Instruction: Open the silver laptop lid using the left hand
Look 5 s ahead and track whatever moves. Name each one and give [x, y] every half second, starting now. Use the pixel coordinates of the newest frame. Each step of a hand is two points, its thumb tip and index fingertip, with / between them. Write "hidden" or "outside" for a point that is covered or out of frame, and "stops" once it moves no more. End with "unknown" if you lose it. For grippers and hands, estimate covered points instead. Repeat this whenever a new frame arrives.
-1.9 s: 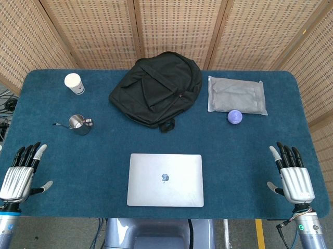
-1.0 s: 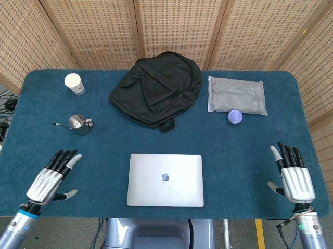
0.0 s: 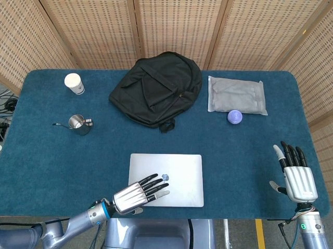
silver laptop: [165, 180] [165, 180] [165, 180] [165, 180] [166, 180] [167, 177] [169, 170] [169, 161] [168, 156] stops
left robot hand: [143, 210]/[169, 192] [152, 211]/[180, 196] [155, 210]/[183, 194] [159, 209]/[186, 193] [162, 208]/[189, 192] [165, 205]/[190, 190] [167, 196]/[188, 181] [167, 183]/[185, 165] [166, 174]/[183, 155] [166, 168]/[182, 149] [165, 164]/[181, 145]
right robot hand: [270, 182]/[274, 146] [272, 181]/[277, 145] [272, 181]/[277, 144] [273, 181]/[278, 144] [273, 181]/[279, 144] [273, 180]/[279, 144] [273, 180]/[280, 144] [271, 181]/[276, 145] [263, 181]/[261, 154] [242, 189]/[231, 176] [224, 190]/[211, 182]

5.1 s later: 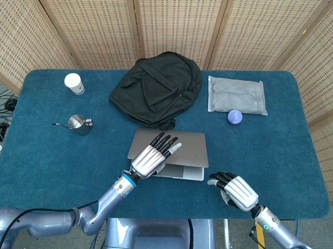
silver laptop: [169, 155] [168, 155] [168, 155] [168, 155] [168, 155] [167, 154] [167, 154] [167, 153] [168, 149] [168, 145] [169, 141]
left robot hand: [165, 164]/[181, 144] [163, 162]/[179, 142] [161, 163]/[176, 141] [156, 160]/[172, 137] [146, 155]/[164, 128] [146, 143]/[159, 117] [149, 136]/[161, 111] [147, 126]/[157, 101] [146, 120]/[156, 95] [145, 112]/[154, 86] [143, 103]/[150, 76]
right robot hand: [221, 190]/[208, 182] [210, 189]/[197, 180] [203, 186]/[191, 179] [200, 185]/[189, 178] [200, 186]/[189, 179] [200, 187]/[188, 179] [199, 188]/[188, 181] [199, 188]/[188, 181] [198, 188]/[187, 181] [198, 188]/[187, 181] [201, 186]/[190, 179]

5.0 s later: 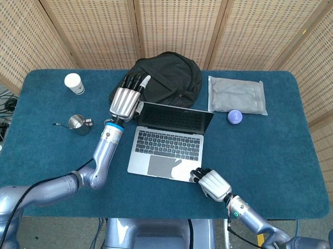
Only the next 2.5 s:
left robot hand: [143, 103]/[150, 76] [137, 101]/[144, 74] [135, 100]/[141, 76] [131, 97]/[137, 70] [103, 94]/[104, 63] [71, 98]/[65, 61]
right robot hand: [201, 186]/[190, 179] [202, 186]/[191, 179] [202, 186]/[191, 179] [204, 183]/[193, 175] [222, 167]/[211, 156] [246, 151]/[236, 139]

